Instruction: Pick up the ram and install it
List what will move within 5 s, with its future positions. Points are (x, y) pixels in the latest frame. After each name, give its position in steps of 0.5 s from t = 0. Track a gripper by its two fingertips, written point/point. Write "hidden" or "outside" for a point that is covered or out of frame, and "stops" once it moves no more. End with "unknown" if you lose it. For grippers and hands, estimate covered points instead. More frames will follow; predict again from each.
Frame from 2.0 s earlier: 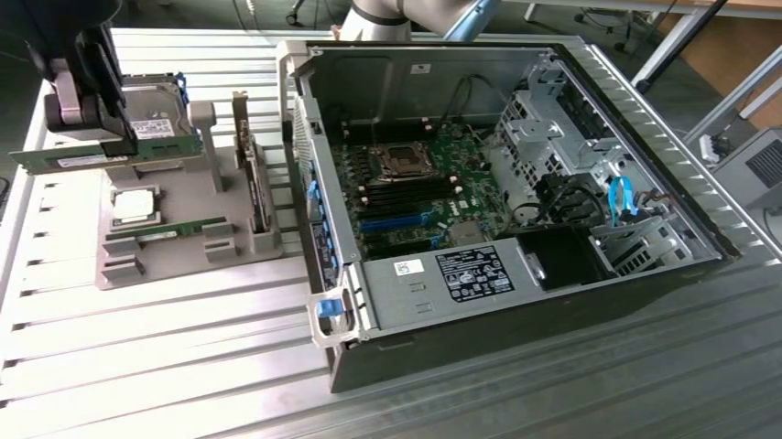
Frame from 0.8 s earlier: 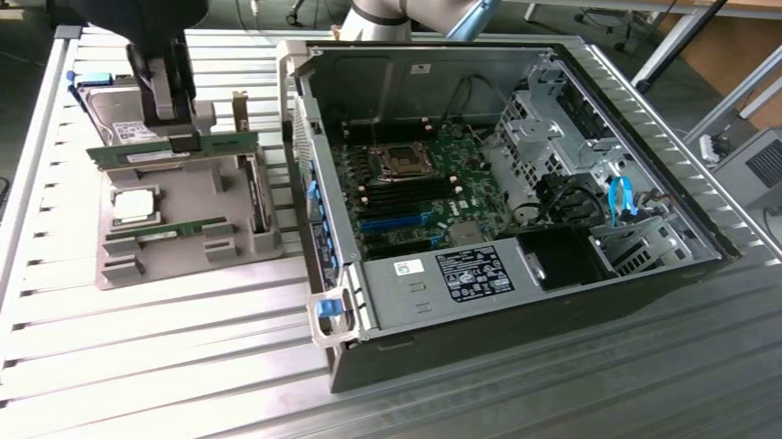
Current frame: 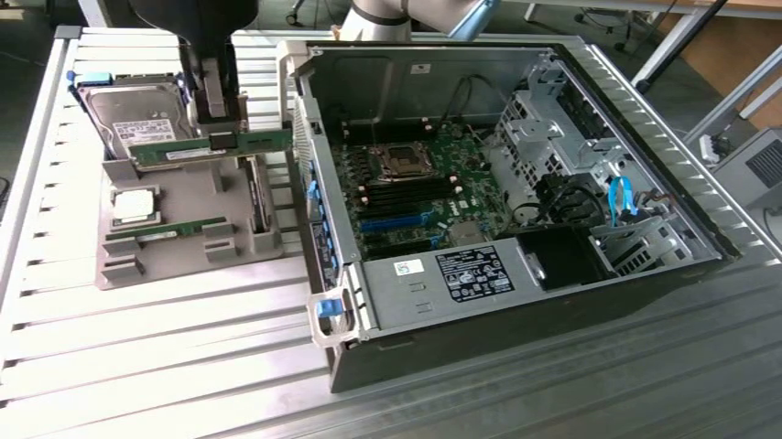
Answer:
green RAM stick: (211, 148) (226, 147) (240, 146) (254, 145) (267, 144) (281, 143) (295, 141) (303, 141) (316, 140) (332, 139) (345, 138)
black robot gripper: (224, 146)/(224, 140) (239, 146)/(239, 139) (253, 145)/(253, 139) (267, 144)/(267, 137) (281, 142)/(280, 136) (294, 141)/(293, 135) (308, 140)/(307, 134) (317, 139)/(315, 133) (330, 139)/(329, 132) (346, 138)/(345, 132) (359, 136)/(358, 131)

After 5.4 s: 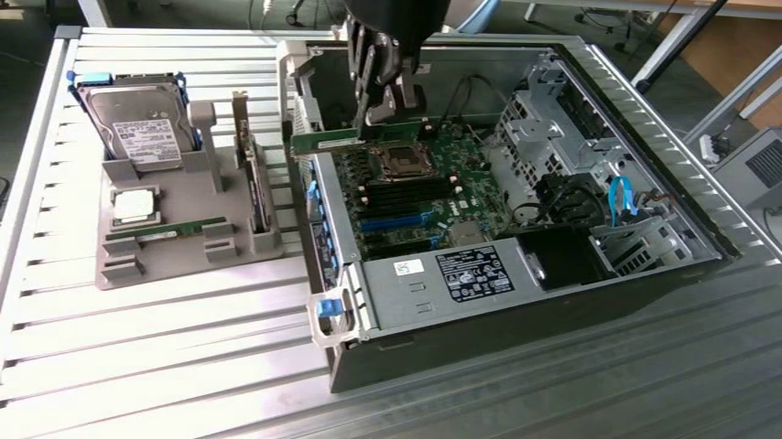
green RAM stick: (356, 137) (372, 136) (388, 135) (403, 134) (417, 133) (430, 132) (441, 130) (457, 129) (474, 128) (486, 128) (496, 128)
black robot gripper: (370, 135)/(369, 130) (386, 134)/(385, 130) (401, 133)/(400, 129) (416, 133)/(415, 128) (430, 132)/(429, 127) (442, 131)/(441, 126) (455, 130)/(453, 126) (471, 129)/(470, 125) (487, 128)/(486, 124) (500, 128)/(498, 123) (510, 128)/(508, 123)

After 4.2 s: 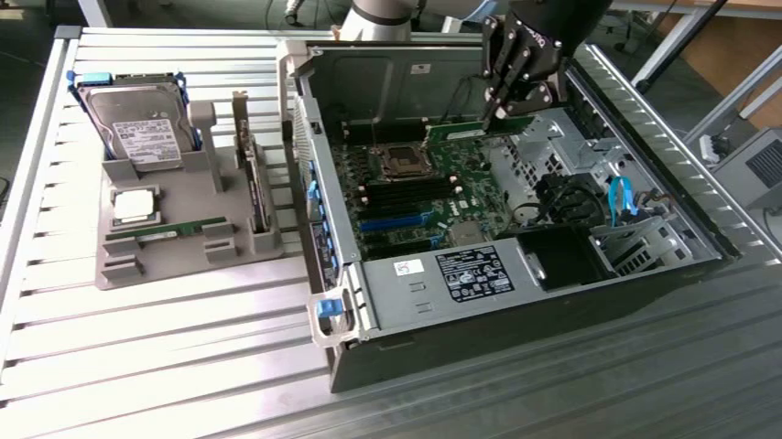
green RAM stick: (480, 128) (490, 128) (500, 127) (510, 127) (515, 128) (512, 129) (510, 131) (507, 133) (503, 135) (495, 138) (487, 141)
black robot gripper: (494, 128)/(492, 123) (504, 128)/(502, 123) (514, 127)/(512, 122) (524, 127)/(522, 122) (529, 128)/(527, 123) (527, 129)/(524, 125) (524, 131)/(522, 126) (522, 133)/(520, 128) (517, 135)/(515, 130) (509, 138)/(507, 133) (500, 141)/(499, 136)

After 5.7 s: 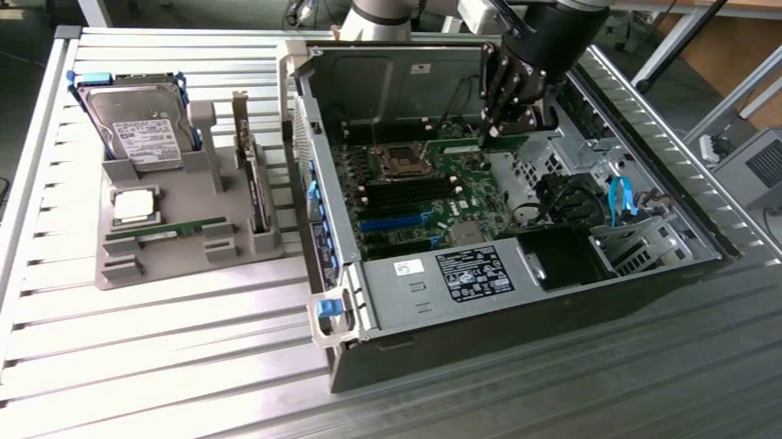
green RAM stick: (477, 145) (472, 148) (466, 150) (461, 153) (456, 155) (450, 157) (444, 161) (438, 166) (433, 171) (430, 173) (427, 175)
black robot gripper: (489, 145)/(487, 140) (484, 148)/(482, 143) (479, 150)/(477, 145) (474, 153)/(472, 148) (468, 155)/(467, 150) (462, 157)/(461, 152) (456, 161)/(455, 156) (450, 166)/(449, 161) (445, 171)/(444, 166) (443, 173)/(441, 168) (440, 175)/(438, 170)

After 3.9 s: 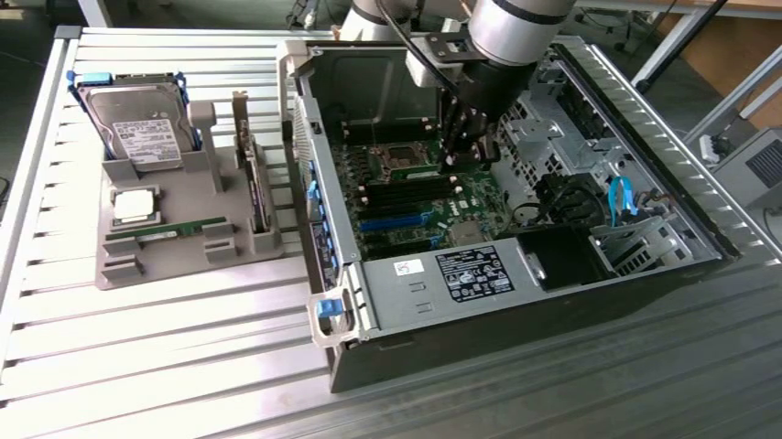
green RAM stick: (434, 171) (431, 173) (428, 175) (425, 177) (422, 180) (419, 183) (417, 185) (416, 187) stops
black robot gripper: (446, 171)/(445, 166) (443, 173)/(442, 168) (440, 174)/(439, 169) (437, 176)/(436, 171) (433, 179)/(432, 174) (430, 181)/(429, 176) (428, 184)/(427, 179) stops

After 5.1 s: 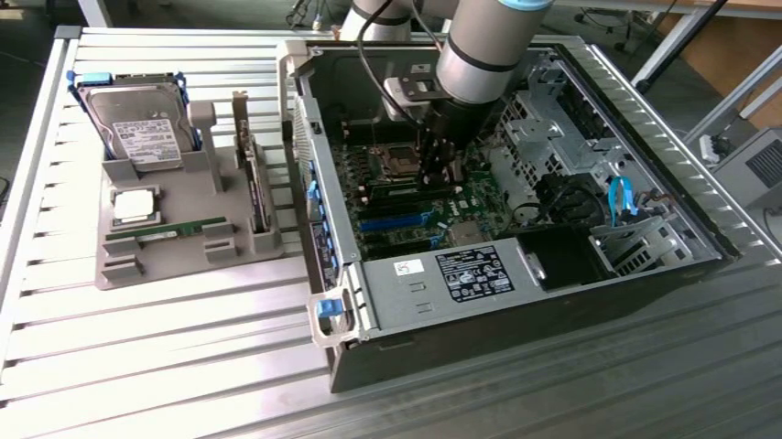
black robot gripper: (424, 188)/(423, 183) (424, 189)/(423, 182) (424, 190)/(423, 182) (424, 190)/(423, 181) (426, 189)/(423, 175) (428, 188)/(424, 169) (431, 181)/(428, 167) (434, 173)/(432, 168) (437, 169)/(436, 166) (448, 168)/(446, 164) (458, 167)/(457, 163)

